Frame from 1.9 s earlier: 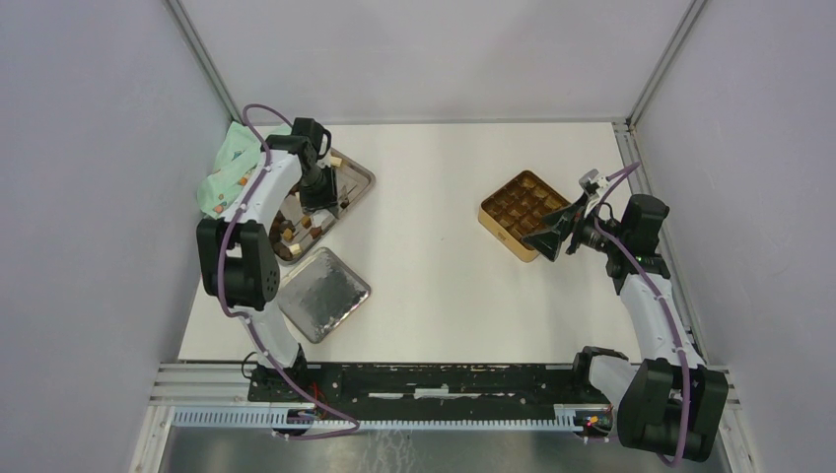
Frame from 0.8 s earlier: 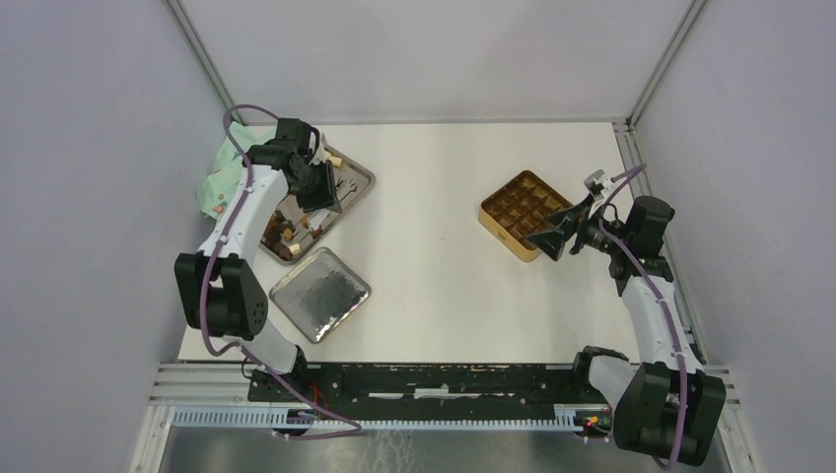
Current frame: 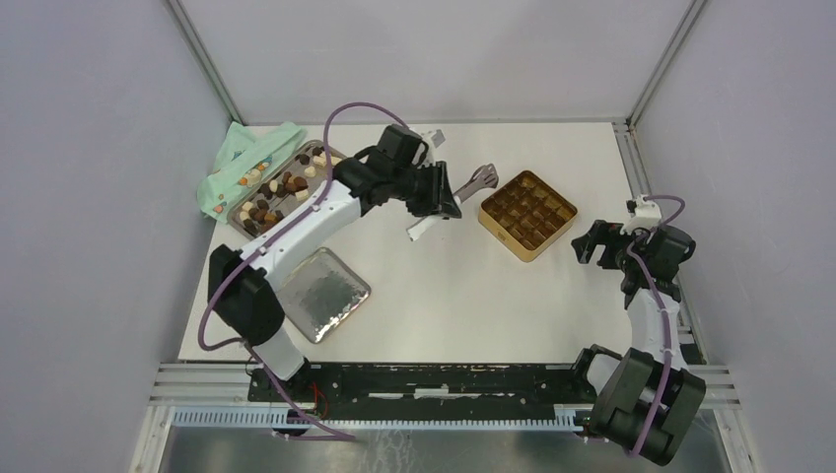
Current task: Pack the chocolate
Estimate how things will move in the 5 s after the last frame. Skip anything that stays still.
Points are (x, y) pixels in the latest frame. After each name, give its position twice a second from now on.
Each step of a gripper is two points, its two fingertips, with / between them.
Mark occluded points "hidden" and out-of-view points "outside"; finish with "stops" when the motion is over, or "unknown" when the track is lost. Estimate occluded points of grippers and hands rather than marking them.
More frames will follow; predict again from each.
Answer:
metal tongs: (452, 203) (465, 210) (469, 214) (469, 216) (469, 216) (410, 217) (349, 219) (312, 220) (316, 219) stops
robot's left gripper: (451, 214)/(459, 214) (467, 221)/(476, 222) (463, 228)/(472, 230) (464, 229)/(474, 230) (462, 229)/(472, 231) (446, 214)/(455, 215) (329, 218)/(338, 217) (311, 232)/(319, 231) (318, 230)/(326, 230) stops
robot's right gripper: (574, 240)/(606, 241) (579, 242)/(611, 245) (579, 242)/(611, 245) (579, 242)/(610, 246) (579, 242)/(610, 246) (574, 242)/(605, 244) (566, 245)/(593, 240) (563, 254)/(590, 246) (561, 253)/(588, 243) (556, 251)/(582, 236) (549, 246)/(574, 228)

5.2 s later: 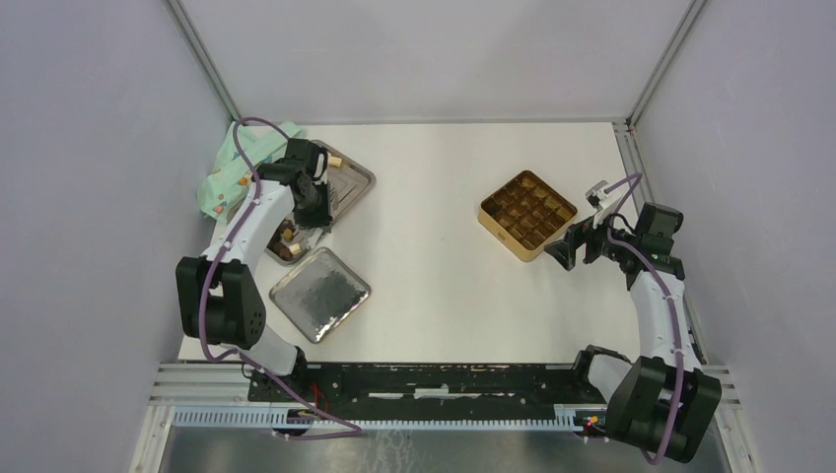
metal tongs: (320, 217) (305, 217) (306, 214) (307, 214) (309, 214) (310, 216) (317, 215) (360, 205) (438, 202) (475, 211) (482, 215)
brown chocolate piece: hidden hidden hidden hidden hidden hidden hidden hidden (470, 171) (503, 186) hidden
robot's left gripper: (321, 230)/(328, 230) (300, 229)/(310, 228) (297, 228)/(311, 226) (299, 230)/(313, 228) (304, 231)/(316, 229) (305, 234)/(317, 232) (308, 233)/(320, 231) (366, 214)/(376, 212) (439, 217)/(448, 217) (472, 224)/(483, 226) (473, 225)/(484, 228)

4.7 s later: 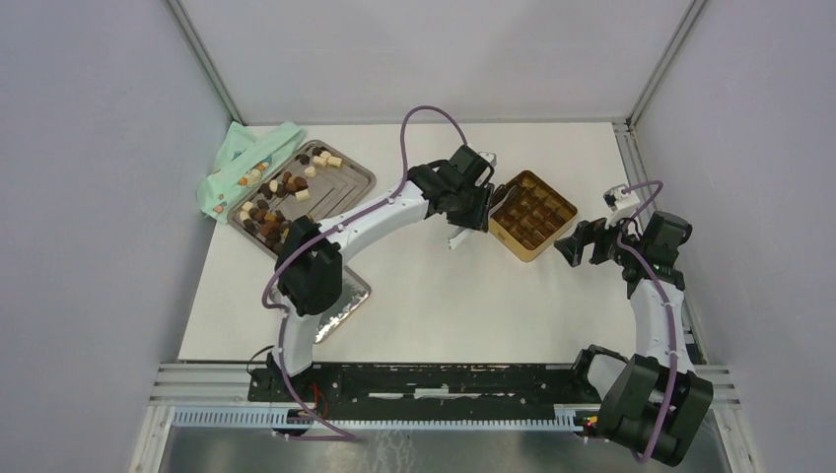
metal tongs: (483, 214) (481, 215) (464, 206) (436, 191) (379, 197) (327, 212) (300, 208) (286, 194) (292, 193) (301, 193) (305, 193)
robot's left gripper: (474, 226)/(485, 229) (472, 226)/(484, 229) (472, 225)/(485, 228) (462, 216)/(474, 219) (364, 207)/(375, 206) (325, 221)/(338, 220) (289, 219)/(301, 215) (287, 201)/(298, 197) (290, 207)/(301, 203) (302, 206)/(310, 202) (307, 209)/(317, 206)
robot's right gripper: (556, 242)/(585, 231) (557, 242)/(585, 230) (557, 241)/(586, 230) (556, 243)/(584, 231) (557, 247)/(584, 229) (547, 240)/(572, 218) (543, 247)/(567, 225) (533, 251)/(556, 228) stops

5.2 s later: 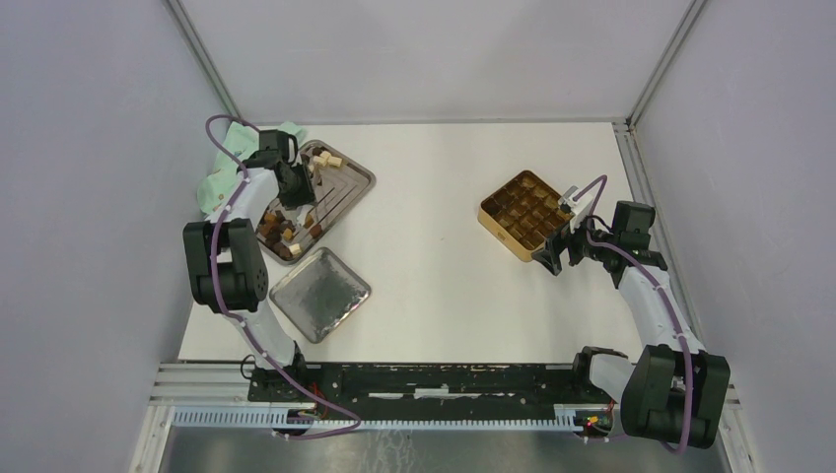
metal tongs: (307, 193) (304, 197) (325, 202) (386, 208) (444, 208) (486, 202) (487, 203) (486, 204) (484, 201) (435, 193) (327, 200)
robot's left gripper: (307, 206)/(316, 204) (307, 206)/(315, 204) (311, 213)/(319, 210) (379, 218)/(386, 218) (459, 216)/(467, 218) (484, 211)/(492, 214) (481, 216)/(489, 219) (480, 215)/(491, 219) (481, 210)/(491, 214) (425, 201)/(436, 204) (324, 210)/(335, 209)
robot's right gripper: (533, 253)/(555, 230) (533, 253)/(555, 230) (532, 254)/(554, 231) (540, 249)/(566, 227) (569, 236)/(604, 222) (569, 237)/(603, 223) (568, 237)/(602, 224) (567, 237)/(601, 224) (565, 237)/(599, 223) (560, 238)/(592, 223) (554, 239)/(585, 222)

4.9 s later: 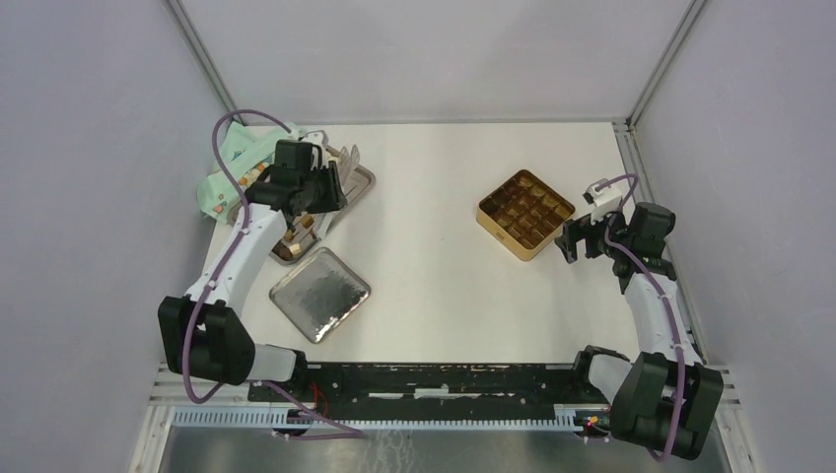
metal tongs: (337, 192) (299, 221) (285, 224) (288, 222) (300, 220) (313, 218) (323, 212) (330, 206) stops
white chocolate piece: hidden hidden (302, 195) (305, 195) (321, 192) (340, 190) (350, 189) (350, 189) (350, 189) hidden hidden
robot's left gripper: (335, 203)/(346, 201) (298, 232)/(309, 229) (282, 232)/(290, 229) (293, 234)/(300, 231) (309, 233)/(315, 230) (328, 235)/(334, 233) (324, 219)/(333, 217) (327, 218)/(339, 217) stops
robot's right gripper: (557, 239)/(587, 223) (542, 242)/(571, 222) (542, 242)/(570, 222) stops

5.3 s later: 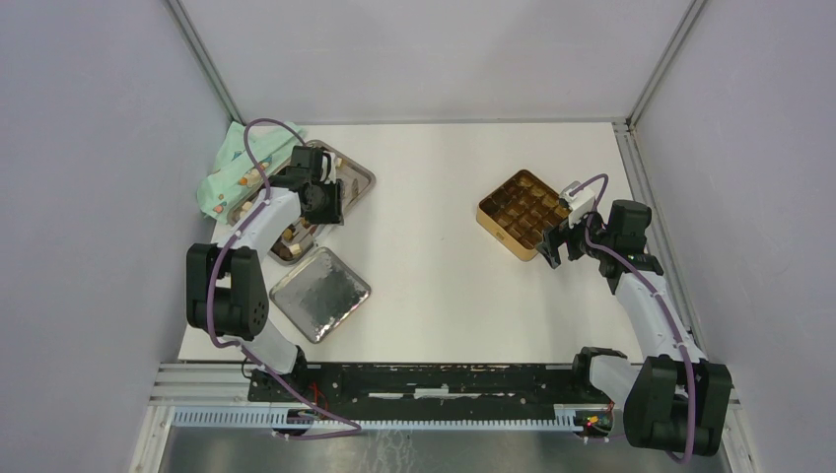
metal tongs: (332, 210) (331, 212) (330, 213) (336, 211) (346, 213) (358, 218) (370, 223) (375, 225) stops
gold compartment box: (525, 214) (525, 214) (525, 214) (525, 214) (525, 214) (525, 214) (525, 214) (526, 219) (527, 226) (520, 230) (513, 230)
robot's left gripper: (330, 222)/(342, 222) (326, 225)/(336, 224) (327, 226)/(336, 226) (327, 220)/(336, 220) (370, 220)/(378, 220) (379, 225)/(385, 225) (373, 237)/(380, 238) stops
robot's right gripper: (537, 245)/(564, 224) (537, 245)/(563, 224) (536, 245)/(563, 224) (536, 245)/(563, 224) (536, 245)/(563, 224) (537, 210)/(560, 186) (552, 171)/(565, 156) (551, 191)/(561, 180) (552, 193)/(552, 193) (544, 198)/(544, 198) (527, 202)/(527, 202)

